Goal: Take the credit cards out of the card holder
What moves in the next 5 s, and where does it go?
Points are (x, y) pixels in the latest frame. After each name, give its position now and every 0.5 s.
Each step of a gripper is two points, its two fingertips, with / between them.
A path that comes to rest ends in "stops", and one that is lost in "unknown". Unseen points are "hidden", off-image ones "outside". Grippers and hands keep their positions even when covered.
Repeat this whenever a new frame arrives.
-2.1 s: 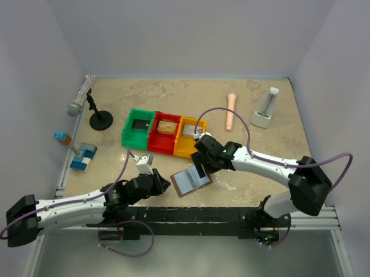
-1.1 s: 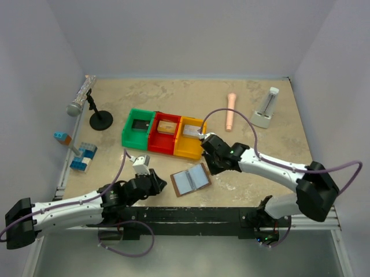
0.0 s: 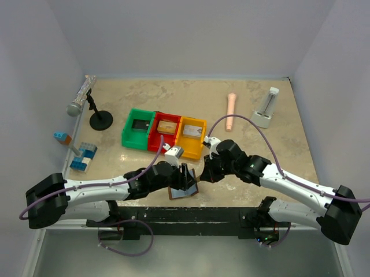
brown card holder: (183, 185) (183, 185) (182, 185) (182, 185) (181, 186) (181, 186) (180, 187) (180, 188) (183, 188) (188, 187) (191, 186)
robot's left gripper: (188, 178)/(196, 181) (182, 181)/(190, 183) (183, 181)/(191, 183) (185, 181)/(193, 182) (184, 178)/(193, 180) (178, 178)/(187, 179) (169, 184)/(178, 184) (167, 185)/(176, 184) (170, 186)/(179, 185) (176, 186)/(185, 187) (184, 182)/(192, 184)

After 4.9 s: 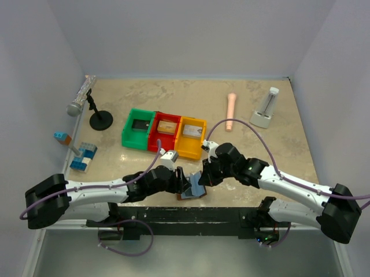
robot's left gripper: (183, 183)/(191, 184) (183, 182)/(191, 184) (178, 183)/(186, 184) (182, 178)/(191, 180) (181, 179)/(190, 181) (181, 178)/(190, 181) (181, 177)/(190, 180) (182, 178)/(191, 181) (190, 179)/(197, 182) (190, 180)/(198, 183) (183, 183)/(191, 186)
robot's right gripper: (199, 183)/(199, 183) (200, 183)/(200, 183) (202, 184)/(202, 183) (203, 185)/(207, 183) (200, 182)/(203, 180) (195, 180)/(197, 179) (194, 179)/(196, 178) (193, 180)/(196, 178) (195, 180)/(195, 180) (198, 184)/(198, 184) (202, 185)/(202, 185)

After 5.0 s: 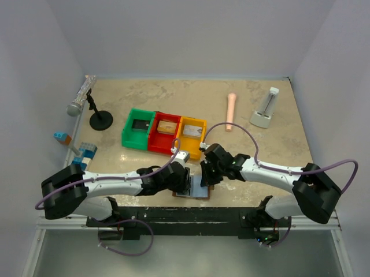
robot's left gripper: (183, 183)/(190, 186) (180, 184)/(187, 185) (178, 184)/(184, 185) (176, 185)/(183, 186) (176, 184)/(182, 185) (172, 183)/(179, 184) (175, 183)/(179, 184) (177, 184)/(179, 184) stops
robot's right gripper: (202, 185)/(202, 185) (204, 187)/(204, 187) (204, 186)/(204, 186) (201, 180)/(201, 180) (188, 183)/(192, 182) (186, 185)/(191, 184) (186, 185)/(190, 184) (186, 184)/(190, 184) (186, 184)/(190, 184) (190, 184)/(191, 184) (190, 184)/(190, 184)

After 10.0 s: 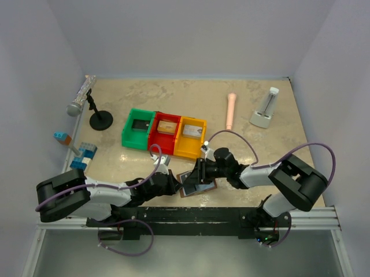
black credit card: (188, 184) (190, 184) (192, 184) (194, 183) (195, 182) (199, 181) (203, 175) (203, 178) (198, 192) stops
robot's left gripper: (182, 185)/(182, 185) (182, 185)/(182, 185) (182, 185)/(182, 185) (182, 185)/(182, 185) (182, 186)/(182, 186) (181, 186)/(181, 186) (175, 183)/(180, 184) (163, 161)/(170, 163) (173, 176)/(177, 182) (181, 183)/(183, 189) (183, 185)/(184, 190)
robot's right gripper: (184, 182)/(188, 183) (187, 184)/(190, 184) (190, 183)/(193, 183) (192, 182)/(195, 182) (195, 182)/(195, 182) (199, 181)/(199, 181) (204, 174)/(204, 174) (204, 178)/(204, 178) (199, 192)/(199, 192) (198, 194)/(198, 194) (197, 194)/(197, 194)

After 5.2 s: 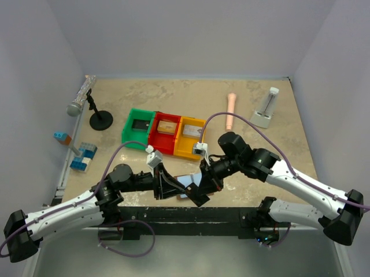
black credit card: (197, 194) (197, 194) (171, 164) (139, 135) (134, 126) (138, 122) (140, 123) (139, 121) (140, 122) stops
robot's left gripper: (185, 187)/(185, 191) (185, 190)/(185, 190) (165, 165)/(165, 165) (126, 134)/(126, 134) (133, 123)/(133, 123) (132, 123)/(132, 123) (134, 122)/(134, 122) (132, 119)/(132, 119) stops
robot's right gripper: (197, 194)/(197, 194) (197, 195)/(197, 195) (200, 189)/(204, 180) (205, 189)/(209, 180) (202, 190)/(206, 182) (201, 191)/(205, 183) (200, 193)/(204, 185) stops

